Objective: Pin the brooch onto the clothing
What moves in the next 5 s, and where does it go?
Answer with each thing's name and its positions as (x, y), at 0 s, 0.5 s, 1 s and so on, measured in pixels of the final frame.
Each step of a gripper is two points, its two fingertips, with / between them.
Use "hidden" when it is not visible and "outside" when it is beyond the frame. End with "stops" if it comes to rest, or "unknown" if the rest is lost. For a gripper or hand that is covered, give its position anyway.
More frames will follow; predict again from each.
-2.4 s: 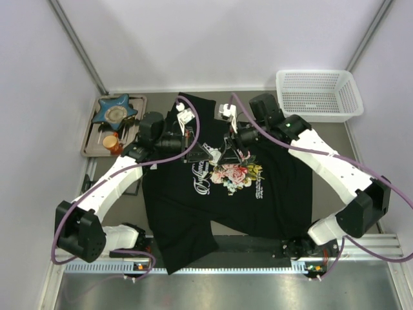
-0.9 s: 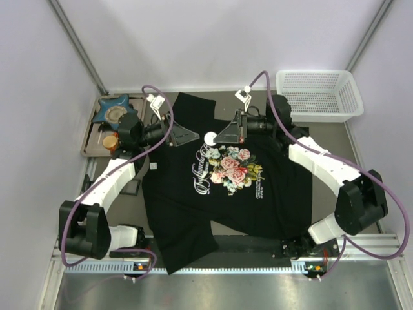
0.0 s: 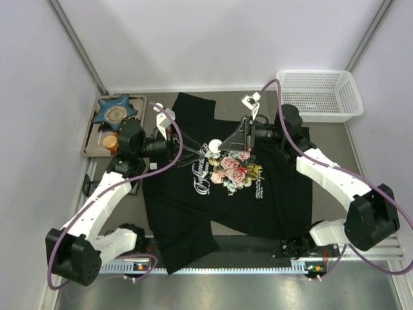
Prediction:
round white brooch: (215, 146) (214, 135) (212, 134) (211, 139) (211, 150) (212, 163) (211, 173) (210, 179) (210, 182) stops
left gripper: (205, 148)/(203, 158) (208, 140)/(207, 144) (208, 137)/(207, 139) (201, 136)/(201, 138) (202, 157)/(201, 160) (203, 169)/(202, 176) (203, 168)/(203, 178) (207, 176)/(206, 182) (209, 181)/(208, 184) stops
right gripper: (218, 147)/(219, 149) (216, 136)/(217, 139) (215, 136)/(215, 138) (214, 140)/(215, 143) (214, 151)/(215, 153) (215, 163)/(216, 165) (215, 172)/(216, 175) (213, 178)/(215, 180) (213, 180)/(215, 182) stops

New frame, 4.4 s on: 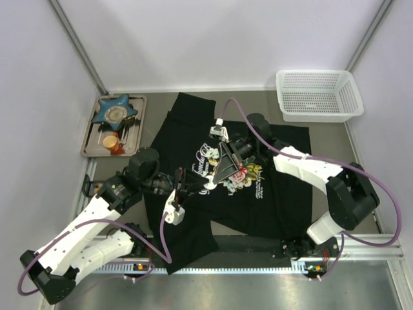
round white brooch: (210, 183) (210, 184) (207, 188) (206, 189) (205, 189) (205, 189) (204, 189) (203, 189) (203, 189) (200, 196) (190, 205)
left gripper: (208, 180)/(207, 185) (208, 182)/(208, 185) (205, 187)/(205, 189) (203, 188)/(203, 190) (202, 188)/(202, 190) (202, 188)/(202, 190) (202, 188)/(202, 190) (201, 187)/(201, 189) (200, 187)/(200, 189) (198, 195)/(198, 196) (189, 204)/(188, 206)
right gripper: (213, 181)/(215, 183) (213, 183)/(215, 184) (209, 166)/(214, 173) (206, 172)/(210, 178) (203, 181)/(207, 186) (202, 184)/(206, 187) (202, 184)/(206, 187) (203, 184)/(206, 187) (201, 183)/(205, 185) (201, 181)/(205, 184) (198, 181)/(202, 183)

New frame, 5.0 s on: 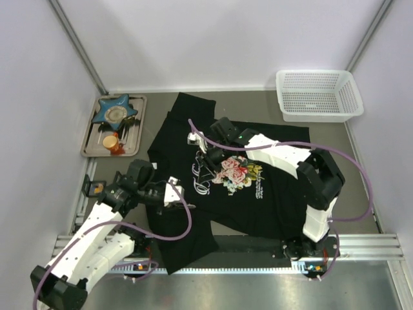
round white brooch: (190, 206) (181, 211) (184, 201) (185, 194) (186, 191) (188, 189) (189, 188) stops
left gripper: (188, 205)/(187, 207) (179, 209)/(178, 210) (183, 199)/(181, 201) (184, 192)/(182, 194) (184, 190)/(183, 192) (187, 188)/(187, 190) (187, 187)/(187, 189) (187, 187)/(187, 189) (188, 186)/(188, 189) (188, 186)/(188, 188) (188, 184)/(188, 186)
right gripper: (197, 181)/(201, 183) (199, 183)/(203, 185) (205, 179)/(208, 181) (207, 176)/(209, 178) (200, 178)/(203, 180) (194, 186)/(196, 187) (193, 186)/(196, 188) (193, 186)/(195, 187) (192, 185)/(195, 186) (192, 184)/(195, 185) (194, 179)/(197, 181)

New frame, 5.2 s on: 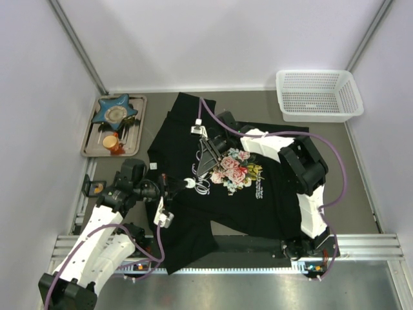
round white brooch: (190, 183) (190, 182) (190, 180) (200, 166) (215, 146) (222, 142) (226, 140) (204, 134) (189, 139) (191, 143) (198, 134)
black floral T-shirt: (221, 180) (221, 180) (221, 180) (221, 180) (221, 180) (223, 177) (227, 170) stops
left gripper: (188, 182)/(188, 184) (188, 181)/(188, 183) (188, 179)/(188, 181) (184, 167)/(181, 174) (178, 149)/(171, 150) (182, 132)/(173, 131) (196, 114)/(191, 114) (193, 122)/(190, 125) (182, 134)/(181, 137) (182, 143)/(181, 146) (177, 134)/(176, 137)
right gripper: (196, 174)/(199, 177) (193, 176)/(196, 178) (191, 178)/(194, 180) (201, 163)/(203, 164) (217, 143)/(218, 145) (224, 140)/(225, 142) (228, 138)/(229, 140) (207, 132)/(207, 134) (191, 137)/(192, 140) (193, 141)/(194, 143) (200, 132)/(201, 135)

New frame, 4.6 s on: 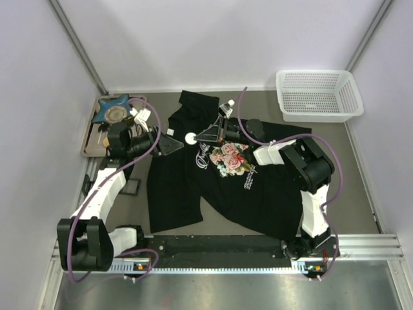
round white brooch: (190, 138) (201, 132) (245, 142) (278, 155) (263, 177) (240, 200) (236, 147) (245, 107) (278, 96) (289, 95) (290, 94)
black floral T-shirt: (227, 169) (227, 169) (227, 169) (227, 168) (224, 166) (218, 164) stops
left gripper: (184, 144)/(183, 147) (174, 130)/(173, 134) (178, 144)/(175, 147) (180, 151)/(177, 153) (181, 138)/(178, 139) (185, 126)/(182, 126) (194, 118)/(192, 120) (207, 115)/(205, 117) (227, 117)/(225, 119) (260, 127)/(257, 129) (278, 139)/(273, 141)
right gripper: (193, 137)/(194, 139) (203, 131)/(204, 133) (247, 140)/(248, 141) (279, 152)/(281, 153) (264, 174)/(266, 175) (240, 197)/(242, 197) (237, 144)/(239, 146) (247, 105)/(248, 107) (280, 94)/(280, 97) (291, 94)/(291, 96) (292, 93)/(293, 95)

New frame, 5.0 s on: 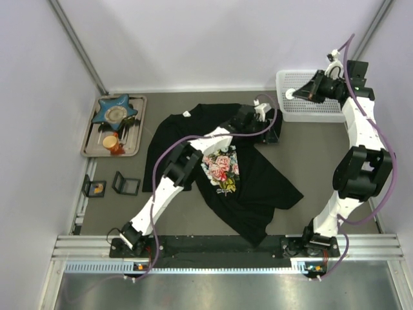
round white brooch: (290, 94) (288, 104) (286, 120) (286, 129) (285, 130) (288, 129) (296, 126) (298, 125) (263, 139) (237, 148) (221, 132)
black floral T-shirt: (220, 163) (220, 163) (220, 163) (212, 168) (206, 176) (209, 177) (216, 181) (222, 182) stops
left gripper: (278, 139)/(274, 142) (255, 162)/(248, 164) (245, 201)/(241, 203) (210, 216)/(206, 216) (206, 196)/(200, 196) (247, 170)/(239, 173) (276, 163)/(272, 164) (276, 153)/(271, 155) (213, 162)/(209, 162) (176, 166)/(174, 165) (180, 139)/(178, 140)
right gripper: (292, 93)/(293, 95) (290, 103)/(291, 105) (288, 118)/(288, 120) (288, 128)/(288, 130) (287, 129)/(288, 130) (290, 127)/(290, 129) (299, 123)/(299, 125) (300, 123)/(301, 125) (265, 137)/(266, 139) (239, 146)/(240, 148) (224, 131)/(225, 133)

